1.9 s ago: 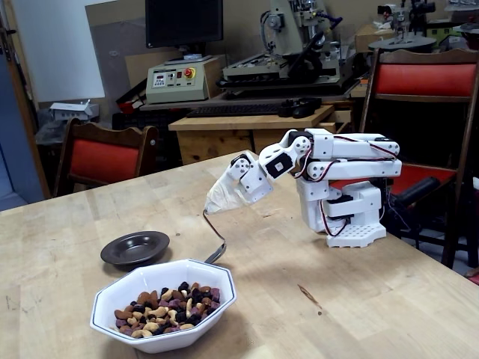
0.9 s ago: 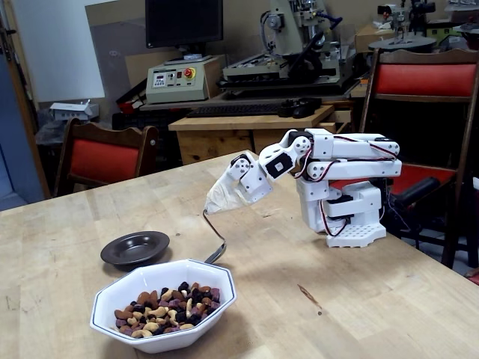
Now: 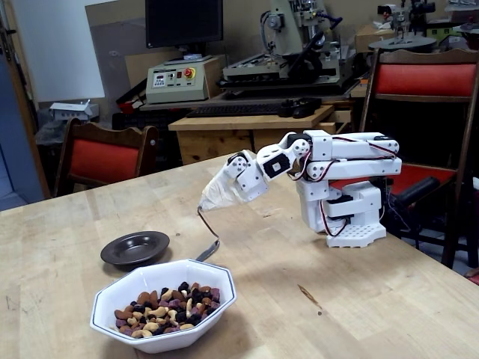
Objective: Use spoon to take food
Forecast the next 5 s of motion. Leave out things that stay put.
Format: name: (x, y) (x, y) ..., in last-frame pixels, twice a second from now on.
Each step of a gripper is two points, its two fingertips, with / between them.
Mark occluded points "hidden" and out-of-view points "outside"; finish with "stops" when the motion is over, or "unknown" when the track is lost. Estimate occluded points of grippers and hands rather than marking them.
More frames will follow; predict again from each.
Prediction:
bent metal spoon: (209, 238) (186, 184) (192, 167) (206, 202) (210, 231) (199, 249) (189, 267) (184, 280) (184, 286) (189, 280) (191, 280)
gripper: (196, 195)/(196, 195) (190, 136)/(190, 136) (191, 124)/(191, 124) (199, 154)/(199, 154) (192, 169)/(192, 169) (177, 188)/(177, 188) (161, 223)/(161, 223) (181, 259)/(181, 259) (179, 263)/(179, 263) (188, 241)/(188, 241) (193, 239)/(193, 239)

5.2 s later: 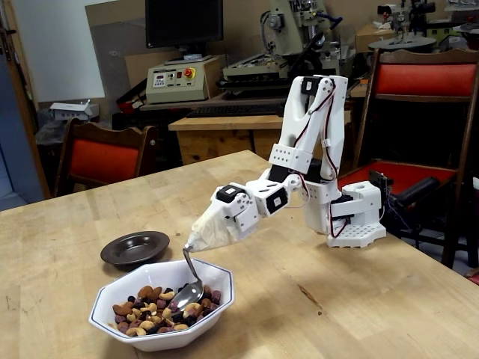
bent metal spoon: (189, 283) (179, 288) (166, 269) (153, 250) (144, 224) (139, 200) (144, 198) (153, 215) (156, 224) (153, 225) (152, 231)
purple dried fruit piece: (173, 306) (163, 311) (148, 290) (133, 269) (124, 240) (119, 214) (126, 210) (139, 228) (143, 238) (139, 239) (138, 246)
gripper: (190, 247)/(190, 247) (178, 248)/(178, 248) (174, 230)/(174, 230) (157, 198)/(157, 198) (149, 161)/(149, 161) (148, 158)/(148, 158) (149, 152)/(149, 152) (152, 184)/(152, 184) (153, 188)/(153, 188) (141, 170)/(141, 170) (144, 198)/(144, 198)

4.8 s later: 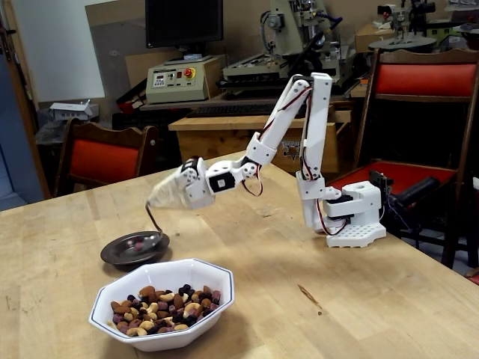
bent metal spoon: (152, 231) (152, 232) (152, 227) (146, 217) (140, 207) (140, 206) (139, 206) (137, 211) (135, 210) (135, 209) (146, 203)
purple dried fruit piece: (138, 246) (138, 246) (139, 240) (132, 229) (125, 219) (125, 218) (124, 218) (121, 223) (135, 235) (145, 244) (145, 244)
gripper: (142, 194)/(142, 194) (144, 196)/(144, 196) (145, 197)/(145, 197) (139, 181)/(139, 181) (137, 178)/(137, 178) (137, 178)/(137, 178) (137, 178)/(137, 178) (135, 184)/(135, 184) (135, 185)/(135, 185) (135, 185)/(135, 185) (134, 157)/(134, 157)

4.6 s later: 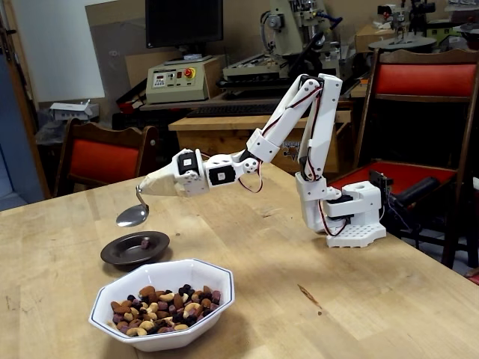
bent metal spoon: (135, 209) (149, 201) (165, 193) (209, 206) (237, 217) (250, 215) (261, 202) (266, 205) (272, 221) (265, 228) (240, 234)
gripper: (135, 185)/(135, 185) (137, 147)/(137, 147) (162, 146)/(162, 146) (204, 155)/(204, 155) (221, 180)/(221, 180) (230, 176)/(230, 176) (245, 161)/(245, 161) (246, 167)/(246, 167) (251, 198)/(251, 198) (246, 204)/(246, 204) (223, 202)/(223, 202)

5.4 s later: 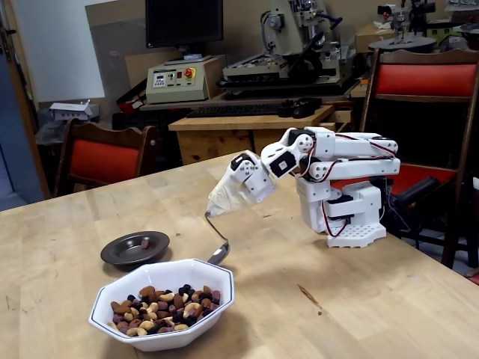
bent metal spoon: (219, 242) (215, 245) (217, 245) (217, 245) (217, 245) (217, 245) (217, 245) (217, 245) (215, 245) (185, 218) (186, 220)
gripper: (208, 211)/(208, 211) (207, 220)/(207, 220) (219, 233)/(219, 233) (219, 233)/(219, 233) (219, 233)/(219, 233) (219, 233)/(219, 233) (219, 233)/(219, 233) (219, 233)/(219, 233) (205, 217)/(205, 217) (190, 184)/(190, 184) (191, 186)/(191, 186)

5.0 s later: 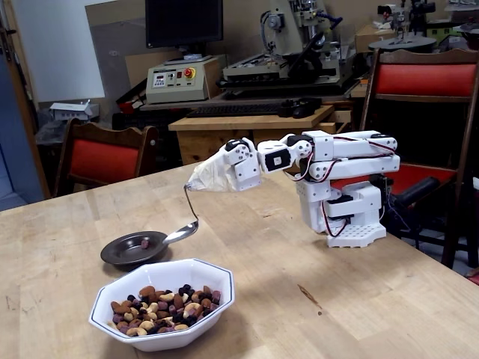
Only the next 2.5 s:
bent metal spoon: (186, 220) (192, 227) stops
gripper: (191, 186)/(191, 186) (193, 193)/(193, 193) stops

